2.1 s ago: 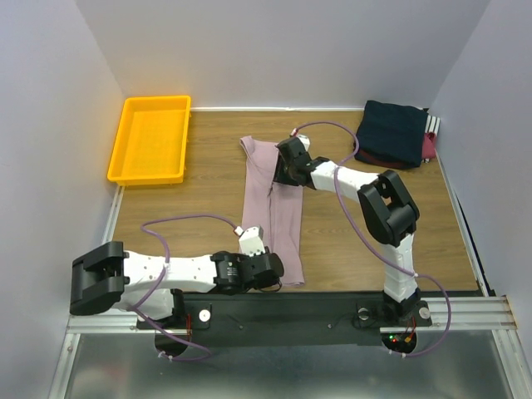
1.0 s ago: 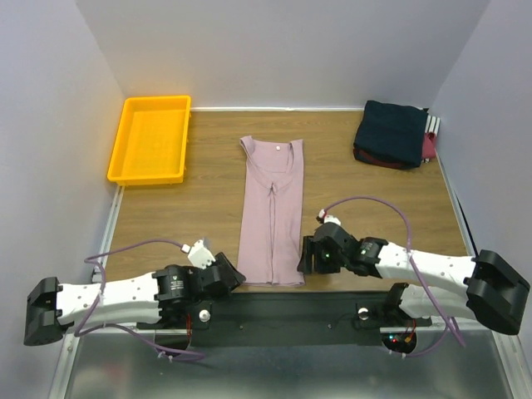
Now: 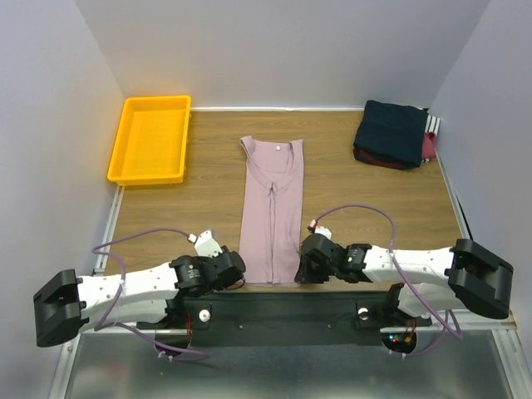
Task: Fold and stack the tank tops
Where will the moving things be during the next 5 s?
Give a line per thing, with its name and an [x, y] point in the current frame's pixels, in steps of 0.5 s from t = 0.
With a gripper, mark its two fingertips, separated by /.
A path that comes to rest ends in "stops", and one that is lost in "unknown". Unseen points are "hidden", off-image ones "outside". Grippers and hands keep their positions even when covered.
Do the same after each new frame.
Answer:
pink tank top: [273, 211] [276, 210] [278, 211] [278, 211] [278, 211] [278, 212] [279, 217] [279, 227] [277, 223] [275, 211] [273, 205]
robot's left gripper: [231, 276]/[242, 271] [242, 272]/[253, 268] [247, 284]/[259, 279] [252, 287]/[263, 282] [254, 286]/[264, 281] [259, 284]/[260, 283] [266, 296]/[266, 296] [265, 310]/[265, 310] [258, 285]/[258, 285] [250, 250]/[250, 250] [247, 222]/[247, 222]
robot's right gripper: [296, 279]/[300, 279] [314, 274]/[315, 274] [309, 274]/[327, 273] [310, 277]/[334, 276] [317, 277]/[328, 277] [318, 278]/[324, 278] [319, 282]/[319, 282] [323, 297]/[323, 297] [314, 275]/[314, 275] [311, 247]/[311, 247] [304, 219]/[304, 219]

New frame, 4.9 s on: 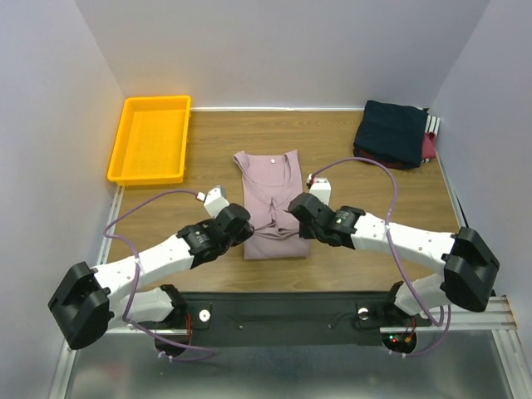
robot's left gripper: [248, 227]/[248, 227] [246, 208]/[246, 208] [245, 202]/[246, 202] [240, 192]/[252, 187] [253, 203]/[258, 200] [263, 196]/[269, 193] [263, 194]/[270, 191] [237, 197]/[248, 190] [227, 245]/[237, 237] [236, 242]/[245, 235] [240, 240]/[248, 234]
robot's right gripper: [306, 226]/[306, 226] [304, 208]/[304, 208] [301, 200]/[301, 200] [291, 192]/[309, 193] [293, 202]/[303, 203] [298, 216]/[307, 216] [296, 215]/[308, 216] [298, 218]/[315, 220] [302, 245]/[318, 248] [300, 241]/[314, 244] [300, 237]/[310, 241]

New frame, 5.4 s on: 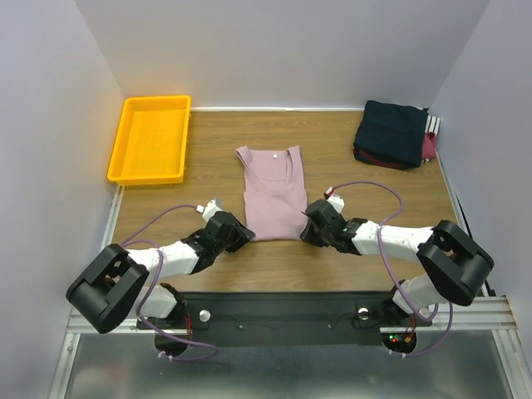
pink tank top: [274, 195] [278, 216] [283, 239] [284, 241] [283, 229] [282, 217] [283, 211] [284, 209] [287, 206] [286, 203] [286, 200]
robot's left gripper: [248, 238]/[253, 234] [257, 253]/[257, 253] [268, 300]/[268, 300] [257, 253]/[257, 253] [250, 210]/[250, 210] [256, 189]/[263, 186] [245, 166]/[252, 162] [252, 192]/[259, 190] [253, 191]/[260, 188] [253, 205]/[262, 201] [250, 192]/[259, 188]
robot's right gripper: [302, 236]/[306, 237] [308, 248]/[308, 248] [309, 293]/[309, 293] [305, 250]/[305, 250] [312, 211]/[312, 211] [313, 198]/[326, 201] [307, 189]/[323, 193] [310, 202]/[325, 205] [313, 195]/[320, 197] [284, 172]/[305, 172] [307, 164]/[332, 170]

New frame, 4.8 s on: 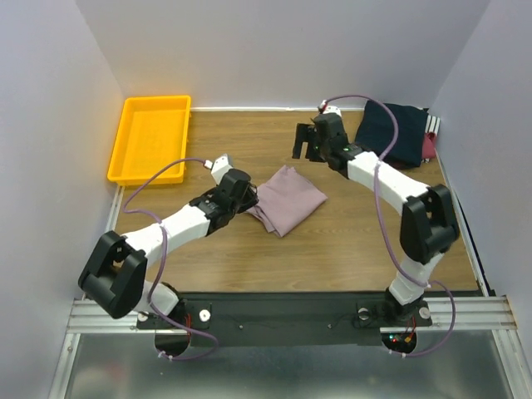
pink tank top: [286, 200] [286, 200] [286, 200] [286, 194] [289, 185] [322, 153] [337, 132] [354, 128] [371, 126] [388, 125] [391, 124]
robot's left gripper: [247, 199]/[256, 194] [248, 196]/[252, 194] [250, 200]/[250, 200] [256, 201]/[256, 201] [260, 181]/[266, 179] [252, 166]/[258, 164] [248, 170]/[253, 169] [250, 174]/[255, 173] [252, 175]/[257, 175] stops
robot's right gripper: [296, 151]/[322, 154] [310, 209]/[334, 217] [300, 199]/[318, 210] [306, 194]/[313, 197] [311, 178]/[314, 178] [343, 137]/[346, 137] [354, 103]/[357, 102] [381, 101]/[384, 101] [410, 108]/[413, 108] [413, 124]/[421, 126] [402, 107]/[428, 120]

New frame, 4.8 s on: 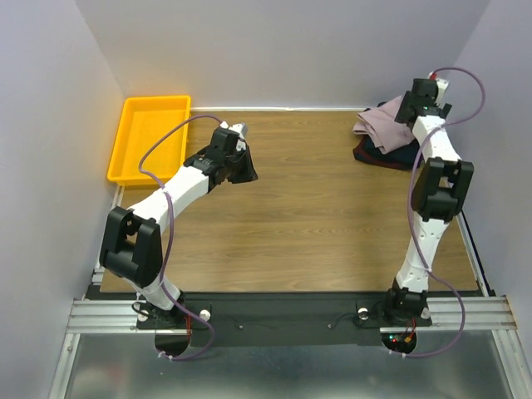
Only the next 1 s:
robot's right gripper: [408, 119]/[433, 128] [343, 132]/[369, 142] [319, 181]/[344, 187]

